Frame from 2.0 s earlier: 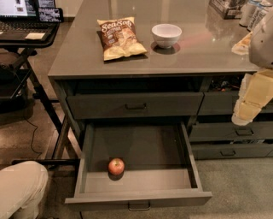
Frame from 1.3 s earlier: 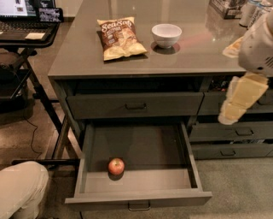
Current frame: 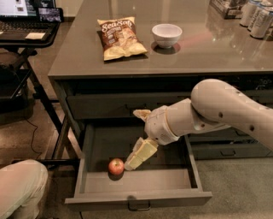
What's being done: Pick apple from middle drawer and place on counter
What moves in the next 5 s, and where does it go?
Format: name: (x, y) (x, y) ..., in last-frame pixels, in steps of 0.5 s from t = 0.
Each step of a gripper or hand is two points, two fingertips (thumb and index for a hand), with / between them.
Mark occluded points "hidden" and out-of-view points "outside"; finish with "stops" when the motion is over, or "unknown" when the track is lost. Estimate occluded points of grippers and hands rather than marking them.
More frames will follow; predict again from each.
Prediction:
robot gripper: (127, 169)/(134, 113) (125, 168)/(133, 113) (121, 167)/(131, 116) (117, 165)/(127, 119) (113, 163)/(124, 122) (108, 170)/(113, 131) (104, 177)/(101, 141) (104, 177)/(101, 141) (105, 176)/(102, 140) (106, 178)/(107, 140) (111, 179)/(112, 141)

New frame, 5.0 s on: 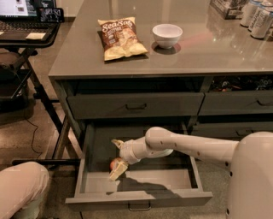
red apple: (118, 166) (118, 166) (118, 166) (118, 166) (117, 164) (115, 164) (109, 167) (102, 188) (101, 195) (101, 188) (101, 184)
gray drawer with metal handle: (137, 166) (137, 166) (137, 166) (137, 166) (137, 166) (138, 167) (138, 172) (139, 175) stops
robot gripper: (111, 179)/(112, 141) (120, 179)/(122, 141) (128, 177)/(128, 141) (128, 178)/(125, 145) (123, 176)/(124, 148) (120, 172)/(121, 154) (119, 167)/(119, 165) (119, 168)/(118, 166) (119, 168)/(119, 165) (117, 172)/(116, 164) (119, 188)/(115, 143)

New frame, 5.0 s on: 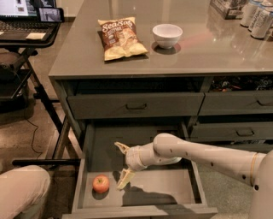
red apple: (101, 184) (102, 185) (102, 184) (102, 184) (102, 184) (102, 184) (101, 182) (102, 182) (106, 181) (116, 175) (129, 168)
robot gripper: (119, 188)/(115, 143) (119, 189)/(115, 144) (116, 190)/(114, 147) (112, 193)/(113, 152) (110, 195)/(112, 156) (105, 197)/(106, 161) (100, 194)/(99, 170) (102, 194)/(100, 172) (105, 193)/(103, 171) (117, 188)/(113, 165) (129, 182)/(126, 157)

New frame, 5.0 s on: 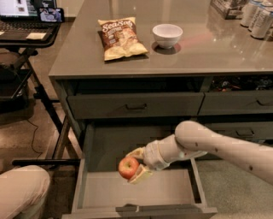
red apple: (129, 168) (131, 163) (136, 160) (143, 149) (150, 148) (148, 138) (144, 119) (149, 93) (154, 66) (158, 53) (163, 40)
robot gripper: (129, 182)/(126, 157) (131, 177)/(128, 150) (135, 175)/(133, 148) (140, 166)/(140, 133) (146, 166)/(147, 133) (144, 155)/(146, 123) (139, 136)/(142, 105) (143, 108)/(148, 79) (146, 81)/(154, 53) (150, 68)/(161, 41) (154, 54)/(168, 30)

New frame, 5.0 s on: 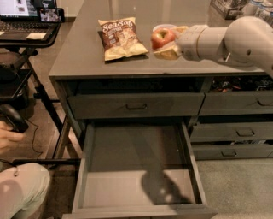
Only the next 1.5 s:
red apple: (163, 40) (172, 43) (172, 48) (171, 50)
black handheld controller: (12, 119) (11, 128) (8, 129) (5, 129)
robot gripper: (154, 54)/(168, 30) (162, 54)/(176, 35) (163, 58)/(176, 40) (163, 61)/(175, 43)
human hand: (11, 128)/(24, 136) (10, 138)/(24, 145) (5, 138)/(23, 144) (1, 137)/(22, 142)

